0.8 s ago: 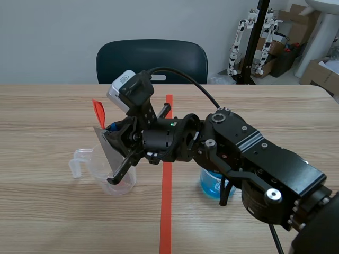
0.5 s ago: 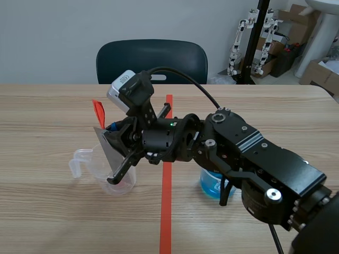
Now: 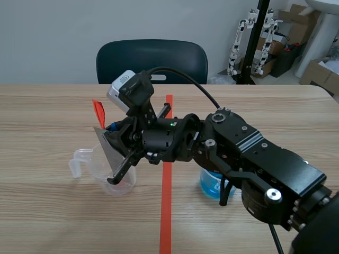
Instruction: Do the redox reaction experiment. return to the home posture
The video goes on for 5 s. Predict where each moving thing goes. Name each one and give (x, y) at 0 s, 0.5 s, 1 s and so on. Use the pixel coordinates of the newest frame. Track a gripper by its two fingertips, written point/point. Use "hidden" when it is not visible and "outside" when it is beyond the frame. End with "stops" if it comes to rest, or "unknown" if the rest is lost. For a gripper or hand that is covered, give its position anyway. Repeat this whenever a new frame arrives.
metal strip with red tag: (109, 144) (105, 149) (96, 153) (87, 156) (85, 166) stops
robot's left gripper: outside outside outside outside outside outside outside outside outside/(11, 184) stops
robot's right gripper: (109, 132)/(109, 131) (97, 146)/(133, 115) (97, 147)/(131, 116) (67, 109)/(109, 72) (85, 91)/(126, 48) (186, 54)/(220, 24) (249, 109)/(286, 68) (294, 115)/outside (268, 98)/(329, 50) (260, 94)/(320, 43) (264, 134)/(317, 81)

